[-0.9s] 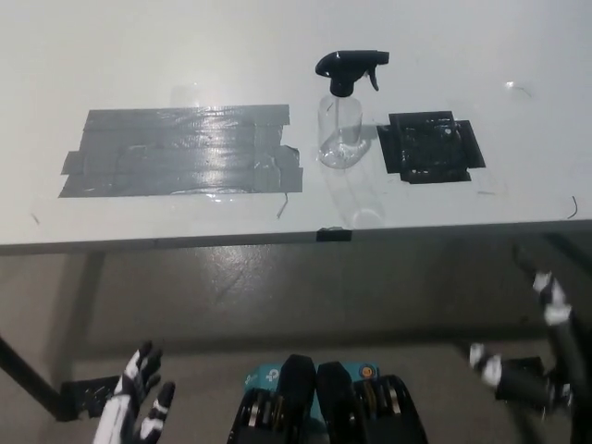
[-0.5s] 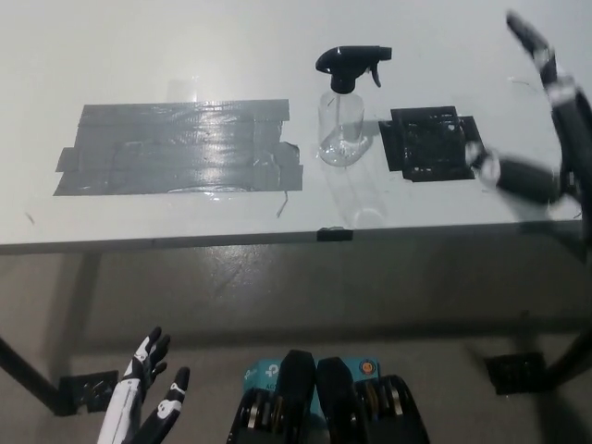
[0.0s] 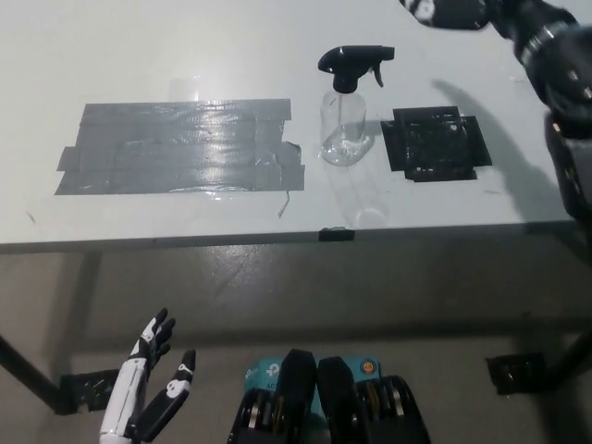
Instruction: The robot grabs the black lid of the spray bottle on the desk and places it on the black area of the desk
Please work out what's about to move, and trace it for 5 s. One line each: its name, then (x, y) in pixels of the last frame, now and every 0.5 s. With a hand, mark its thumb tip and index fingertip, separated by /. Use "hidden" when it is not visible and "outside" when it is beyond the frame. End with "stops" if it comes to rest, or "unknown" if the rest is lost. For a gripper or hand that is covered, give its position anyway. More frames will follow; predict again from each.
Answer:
black spray bottle lid with tube: (352, 68) (352, 68) (352, 68) (352, 68) (352, 68) (352, 68) (352, 68) (354, 66) (359, 57) (372, 23) hidden
left robot hand: (191, 352)/(164, 310) (194, 332)/(172, 289) (196, 316)/(180, 270) (193, 312)/(184, 266) (192, 306)/(187, 260) (192, 295)/(189, 248) (193, 289)/(191, 242) (194, 285)/(193, 238) (197, 274)/(196, 227) (199, 267)/(198, 218) (200, 270)/(198, 223)
right robot hand: (396, 0)/(439, 0) (337, 42)/(364, 0) (326, 43)/(337, 0) (340, 66)/(331, 2) (345, 78)/(333, 11) (346, 82)/(335, 14) (347, 87)/(337, 20) (355, 75)/(335, 36) (363, 63)/(345, 35) (372, 26)/(357, 6) outside

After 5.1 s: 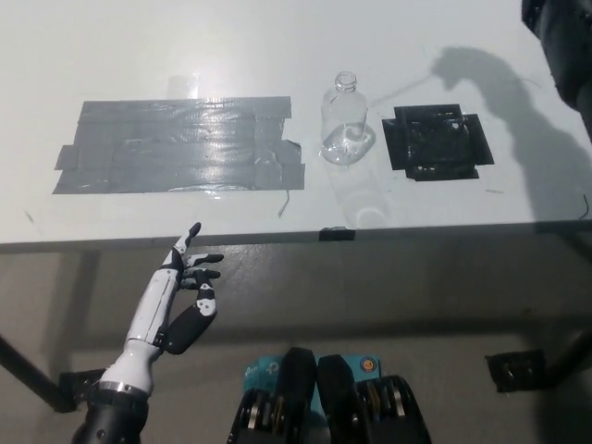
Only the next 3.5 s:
black spray bottle lid with tube: hidden (481, 7) (444, 150) stops
left robot hand: (201, 271)/(198, 224) (188, 282)/(187, 234) (180, 281)/(179, 233) (181, 271)/(181, 226) (195, 241)/(182, 187) (204, 246)/(183, 202) (188, 286)/(179, 254) (182, 336)/(173, 309)
right robot hand: outside (464, 7)/(472, 0) (438, 109)/(455, 83) (434, 62)/(460, 32) outside (410, 104)/(453, 59) (429, 270)/(466, 185) (441, 331)/(476, 241)

